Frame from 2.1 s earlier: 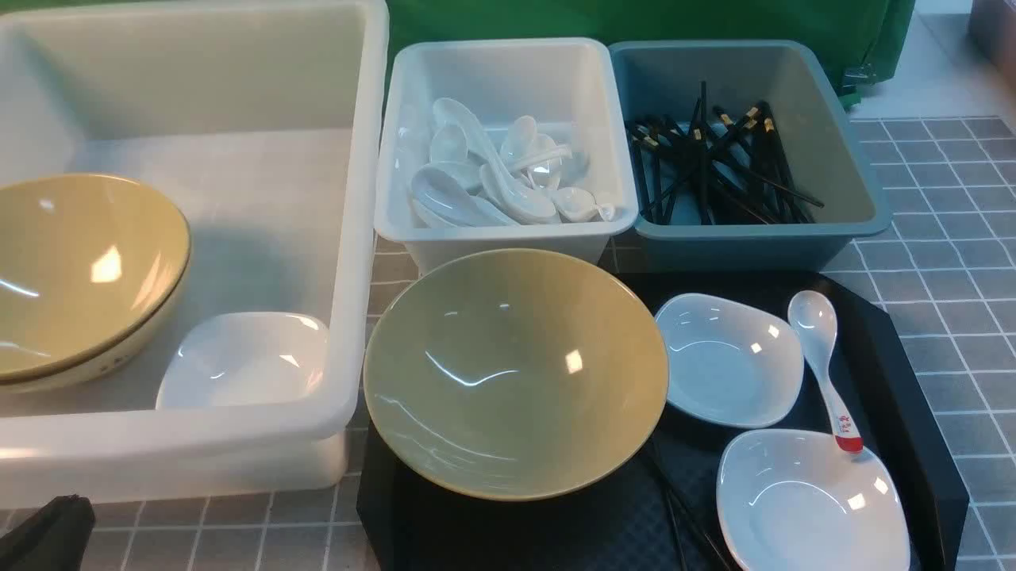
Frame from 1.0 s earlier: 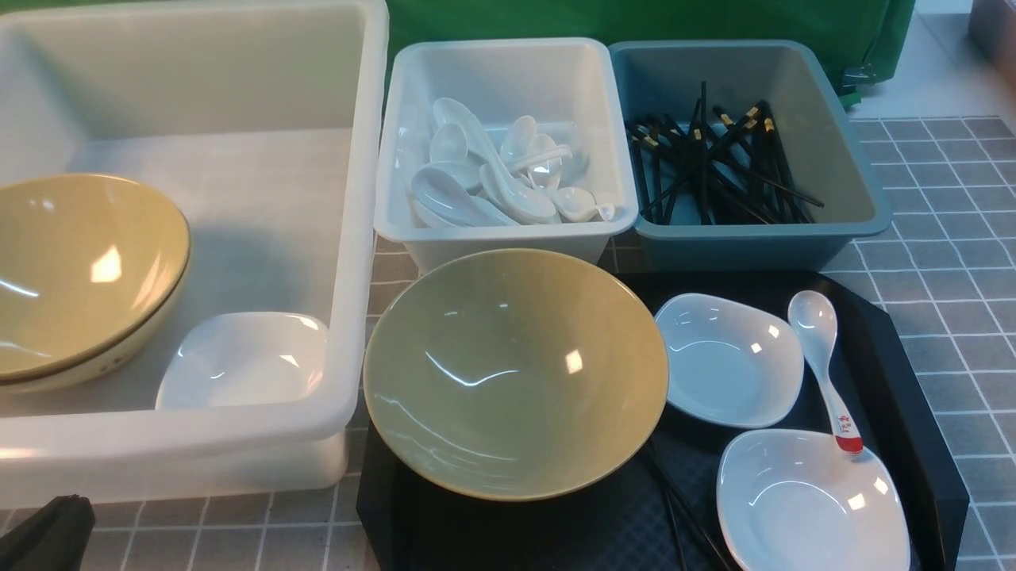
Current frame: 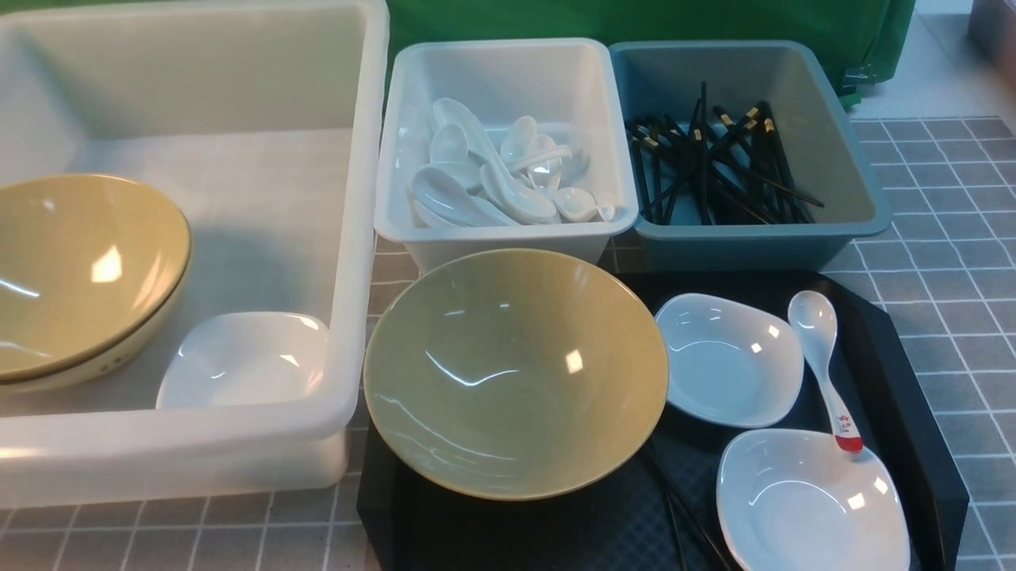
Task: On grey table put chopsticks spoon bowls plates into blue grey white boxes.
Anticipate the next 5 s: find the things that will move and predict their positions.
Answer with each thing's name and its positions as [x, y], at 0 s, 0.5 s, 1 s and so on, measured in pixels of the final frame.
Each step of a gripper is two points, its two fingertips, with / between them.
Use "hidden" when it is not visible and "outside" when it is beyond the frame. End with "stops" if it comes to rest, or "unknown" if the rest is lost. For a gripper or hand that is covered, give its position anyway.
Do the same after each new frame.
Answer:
large beige bowl: [516, 374] [516, 374] [516, 374] [522, 376] [544, 382] [547, 382] [561, 379] [511, 323] [225, 127] [44, 226] [41, 262]
robot's left gripper: outside [34, 102]/[35, 102] [511, 281]/[511, 281] [618, 388]/[618, 388] [625, 325]/[631, 329] [448, 274]/[503, 309] [485, 329]/[512, 347] [498, 245]/[500, 246] outside outside outside
robot's right gripper: outside outside [977, 426]/[981, 424] [970, 427]/[975, 425] [970, 427]/[975, 424] [970, 427]/[975, 424] [970, 427]/[975, 424] [970, 431]/[975, 429] [970, 443]/[975, 441] stops

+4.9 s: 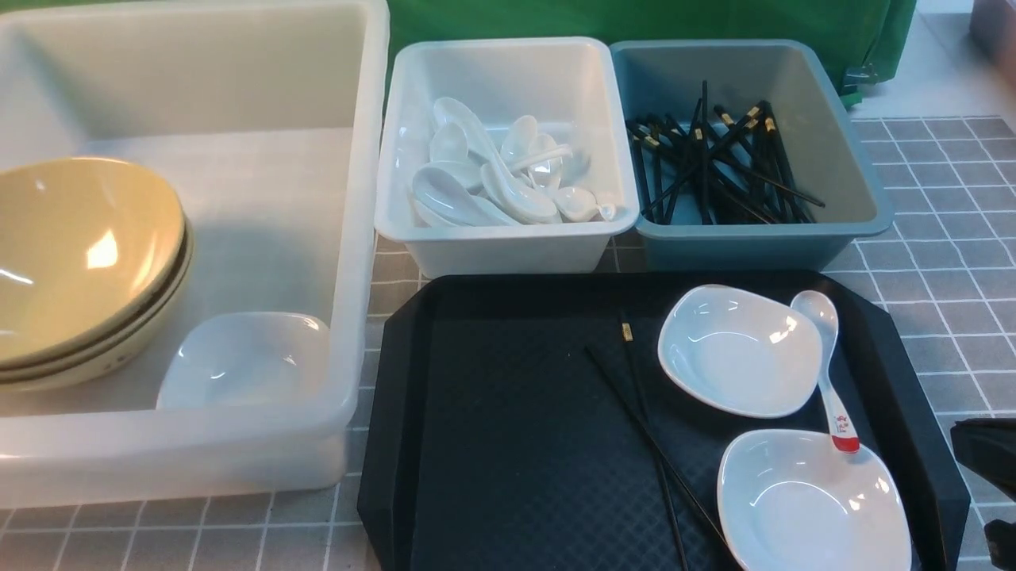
white spoon with red tip: [824, 365] [824, 365] [824, 365] [788, 337] [682, 178] [517, 173] [514, 184] [514, 184] hidden hidden [514, 184]
small white square dish: [740, 351] [740, 351] [740, 351] [677, 364] [673, 365] [673, 365] [671, 367] [624, 328] [412, 182] [230, 341] [235, 365]
black chopstick: [665, 463] [665, 463] [665, 463] [650, 462] [649, 462] [649, 462] [649, 462] [643, 461] [630, 457] stops
robot's left gripper: outside [65, 99]/[84, 104] [175, 519]/[175, 519] [154, 470]/[154, 470] [151, 453]/[151, 453] [135, 483]/[135, 483] [70, 453]/[70, 453] [44, 437]/[44, 437] outside outside [1, 428]/[2, 428]
robot's right gripper: [965, 445]/[972, 442] [913, 471]/[937, 461] [806, 422]/[850, 408] [815, 408]/[838, 401] [622, 135]/[644, 121] [606, 139]/[648, 123] [687, 343]/[723, 320] [706, 341]/[716, 335] [378, 110]/[384, 104] [266, 296]/[288, 264] [661, 239]/[697, 208]

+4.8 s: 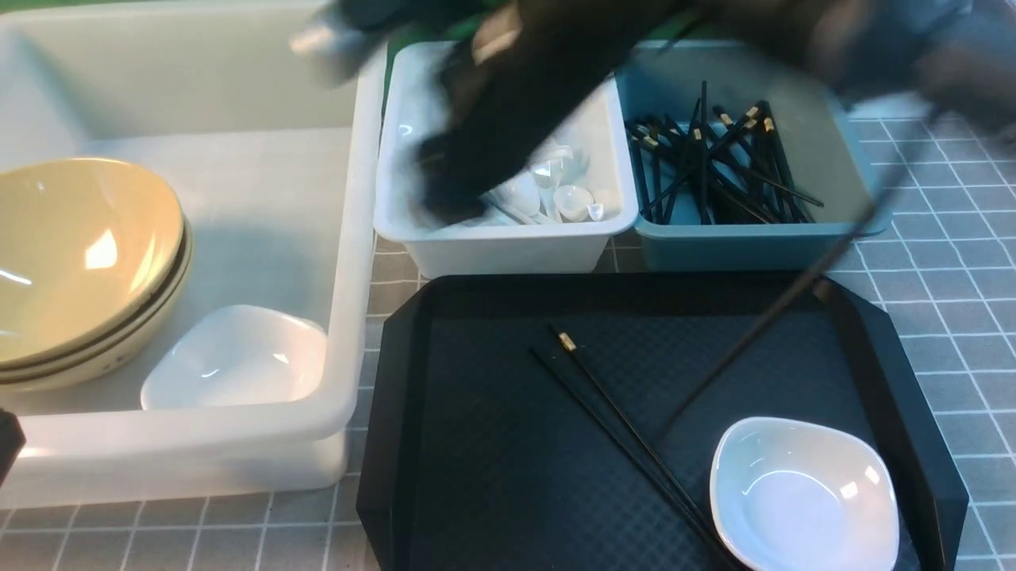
small white square dish: [805, 498] [805, 498] [798, 460] [760, 487] [757, 490] [706, 387] [392, 228] [234, 284] [237, 362] stops
black chopstick with gold band: [637, 439] [637, 439] [637, 439] [640, 439] [640, 439] [646, 423] [656, 400] [656, 400] [656, 400] [650, 420] [643, 441]
black chopstick: [630, 457] [630, 457] [630, 457] [630, 457] [630, 457] [639, 445] [652, 427] [652, 427] [652, 427] [647, 450] [641, 473]
robot's left gripper: outside outside [17, 416]/[18, 416] [15, 415]/[15, 415] stops
robot's right gripper: [404, 227]/[442, 183] [823, 423]/[859, 394] [817, 462]/[833, 450] [829, 350]/[832, 347] [773, 456]/[816, 425] [786, 419]/[796, 413] [430, 131]/[436, 126] [284, 300]/[311, 260] [607, 343]/[640, 298] [573, 416]/[603, 374] [574, 421]/[581, 409]

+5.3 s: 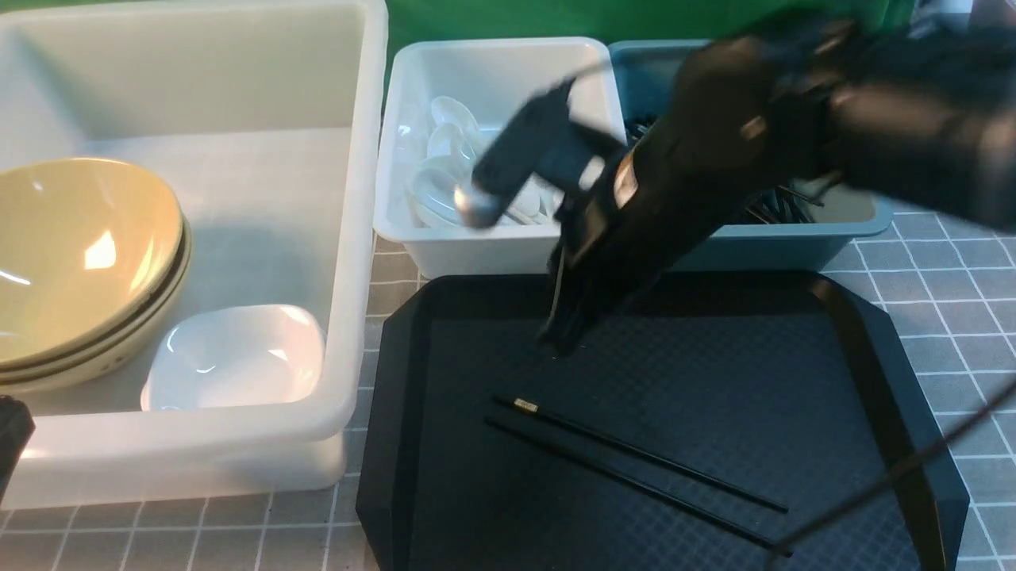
black chopstick with gold band: [640, 454] [640, 454] [641, 453] [643, 424] [645, 292] [676, 157] [695, 163] [698, 171] stops
black chopstick: [638, 487] [638, 487] [622, 468] [627, 429] [636, 297] [675, 171] [690, 169] stops
robot's right gripper: [562, 305]/[564, 302] [573, 421]/[592, 388] [571, 448]/[587, 417] [571, 406]/[578, 393] [571, 188]/[581, 173] outside outside [1010, 324]/outside [1013, 499]/outside outside outside

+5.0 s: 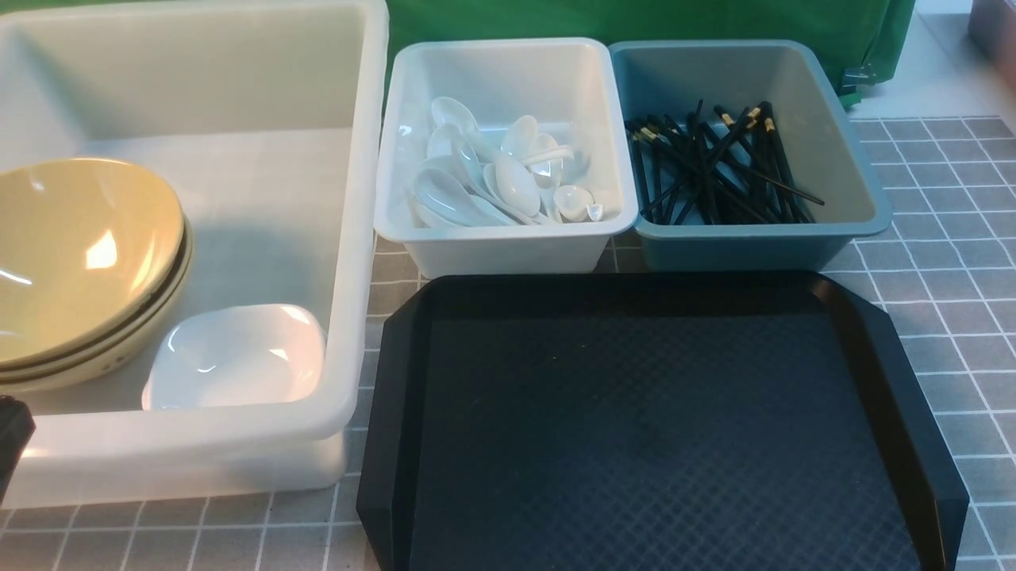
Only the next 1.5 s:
robot's left gripper: [9, 413]/[10, 413] [11, 419]/[11, 419] [63, 512]/[63, 512] [75, 512]/[76, 512]

